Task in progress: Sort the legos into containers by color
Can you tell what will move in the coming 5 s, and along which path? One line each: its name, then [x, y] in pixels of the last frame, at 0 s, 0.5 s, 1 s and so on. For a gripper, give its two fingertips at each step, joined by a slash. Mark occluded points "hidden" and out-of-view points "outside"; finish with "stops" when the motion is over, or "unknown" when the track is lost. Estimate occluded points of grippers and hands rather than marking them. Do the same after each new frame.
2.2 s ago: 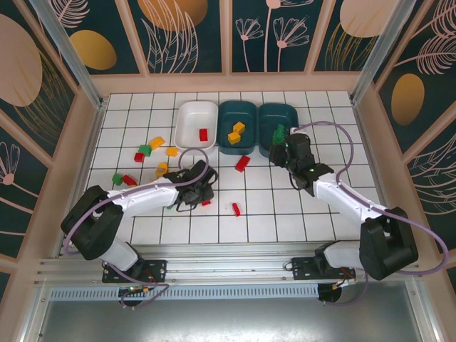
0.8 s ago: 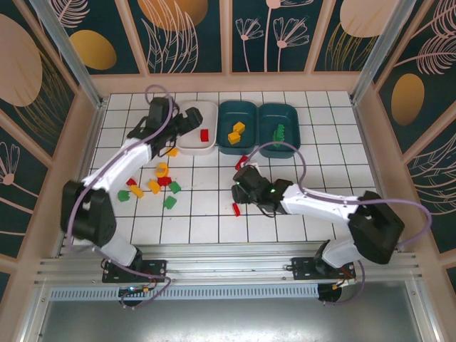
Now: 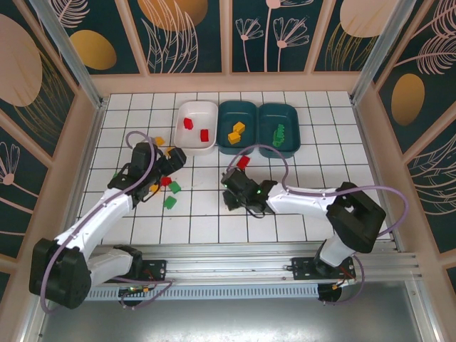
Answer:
yellow brick: [154, 186] [154, 186] [154, 186] hidden hidden hidden hidden hidden hidden [247, 138] [247, 138]
robot's left gripper: [160, 166]/[180, 155] [142, 181]/[163, 166] [144, 184]/[164, 170] [147, 195]/[163, 184] [146, 194]/[158, 185] [153, 184]/[159, 180] [179, 150]/[186, 147] [226, 127]/[232, 125] [232, 130]/[249, 128] [234, 153]/[253, 159] [231, 161]/[246, 168]
robot's right gripper: [229, 196]/[232, 195] [208, 133]/[212, 132] [195, 127]/[207, 124] [210, 156]/[222, 152] [217, 168]/[229, 165] [223, 165]/[235, 162] [260, 146]/[285, 147] [290, 155]/[313, 164] [292, 154]/[314, 164] [291, 156]/[313, 166] [290, 157]/[312, 167]

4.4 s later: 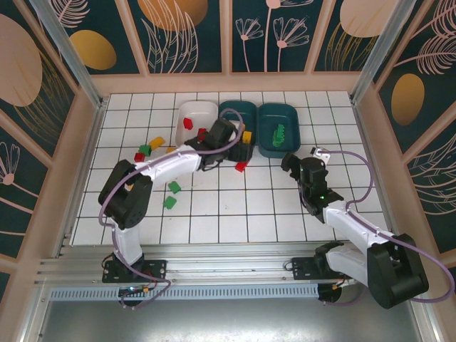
long red brick: [242, 163] hidden hidden hidden [202, 138] [199, 141] [188, 142] [185, 142] [185, 142] [185, 142] hidden
robot's left gripper: [229, 148]/[248, 151] [229, 161]/[246, 169] [237, 162]/[243, 164] [227, 158]/[233, 160] [201, 127]/[207, 125] [189, 131]/[209, 127] [131, 169]/[151, 152] [132, 199]/[142, 187] [137, 192]/[141, 188] [153, 168]/[155, 166] [230, 125]/[233, 125]
robot's right gripper: [291, 156]/[313, 166] [291, 157]/[312, 167] [290, 158]/[311, 167] [288, 159]/[309, 169] [284, 160]/[305, 169] [281, 159]/[302, 167] [278, 159]/[298, 167] stops

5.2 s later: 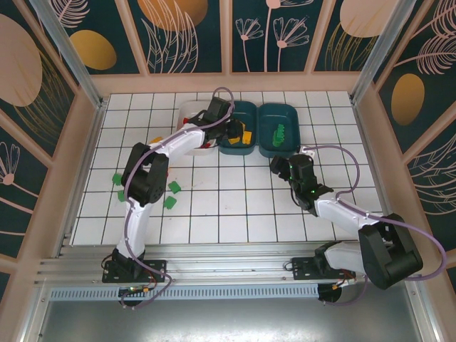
green brick: [123, 195] [123, 195] [123, 195] [123, 195] [123, 195] [123, 195] [145, 178] [182, 149] [264, 112] [270, 137] [269, 147]
robot's left gripper: [235, 131]/[240, 130] [223, 123]/[239, 122] [110, 173]/[125, 151] [119, 205]/[125, 186] [120, 202]/[126, 186] [120, 202]/[124, 191] [129, 198]/[131, 190] [177, 148]/[182, 142] [264, 113]/[270, 112] [265, 128]/[278, 125] [222, 130]/[241, 128]
robot's right gripper: [278, 159]/[297, 166] [279, 159]/[298, 165] [278, 159]/[297, 165] [277, 158]/[296, 165] [277, 158]/[296, 165] [279, 157]/[298, 164] [279, 157]/[298, 164] [278, 159]/[297, 165] [298, 156]/[316, 167] [297, 158]/[315, 169] [291, 158]/[309, 168]

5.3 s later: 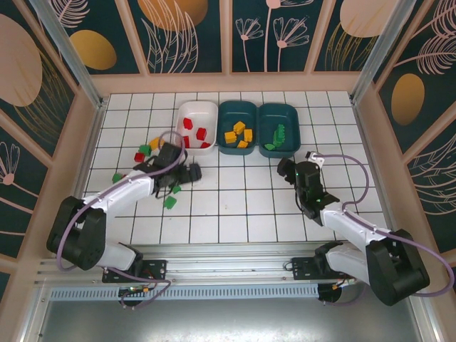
green brick: [170, 202] [170, 202] hidden hidden hidden hidden [279, 143] [281, 147] stops
robot's left gripper: [172, 177]/[196, 172] [162, 192]/[183, 188] [167, 204]/[185, 201] [169, 204]/[185, 202] [178, 197]/[185, 196] [248, 140]/[253, 140] [267, 134]/[272, 135] [261, 131]/[277, 133] [159, 149]/[177, 140] [154, 166]/[173, 157] [149, 165]/[168, 155]
robot's right gripper: [286, 160]/[305, 169] [284, 161]/[303, 169] [282, 161]/[301, 170] [282, 161]/[300, 169] [281, 160]/[299, 169] [290, 156]/[308, 166] [291, 157]/[309, 168] [289, 159]/[306, 169] [270, 162]/[289, 167] stops

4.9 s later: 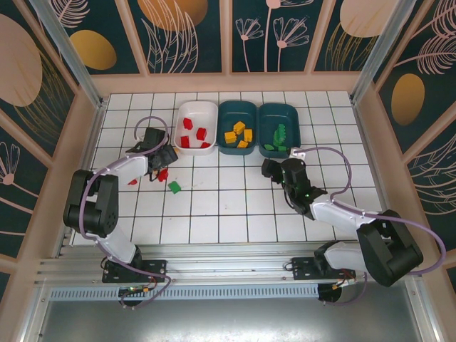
rounded yellow brick: hidden [161, 166] hidden hidden hidden hidden [242, 141] stops
green brick: [175, 187] [175, 187] [175, 187] [175, 187] [175, 187] [175, 187] [175, 187] hidden [175, 187] [202, 171] [237, 152]
robot's left gripper: [150, 165]/[169, 155] [145, 167]/[164, 156] [145, 170]/[162, 159] [149, 167]/[162, 160] [156, 158]/[167, 151] [225, 130]/[236, 128] [220, 127]/[240, 125] [170, 177]/[193, 172] [164, 189]/[179, 181] [169, 184]/[175, 181] [216, 149]/[221, 147]
robot's right gripper: [269, 161]/[289, 166] [267, 161]/[288, 166] [267, 161]/[288, 166] [266, 161]/[287, 165] [266, 161]/[287, 165] [267, 161]/[288, 166] [266, 160]/[288, 165] [234, 174]/[255, 169] [241, 168]/[261, 164] [244, 165]/[264, 163] [279, 156]/[298, 163]

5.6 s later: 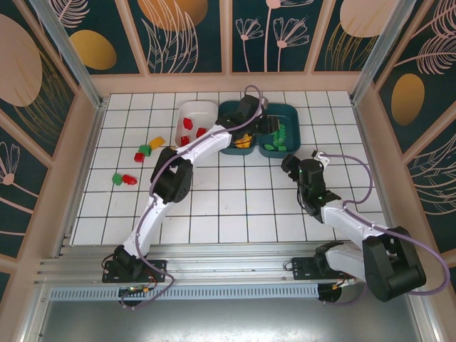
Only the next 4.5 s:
green brick: [279, 128] [272, 136] [267, 142] stops
green brick: [118, 179] hidden hidden [118, 179] [118, 179] [118, 179] [119, 178] [162, 152] [216, 121] [274, 126]
robot's left gripper: [268, 125]/[275, 124] [249, 130]/[265, 128] [121, 166]/[132, 147] [113, 189]/[120, 170] [112, 182]/[118, 167] [113, 183]/[117, 173] [114, 181]/[118, 173] [128, 161]/[133, 153] [210, 119]/[217, 114] [269, 121]/[276, 119]
robot's right gripper: [291, 158]/[308, 169] [284, 160]/[302, 169] [270, 163]/[290, 169] [269, 162]/[288, 167] [268, 162]/[285, 166] [268, 161]/[285, 165] [268, 161]/[285, 165] [268, 161]/[285, 165] [272, 158]/[287, 164] [297, 158]/[311, 169]

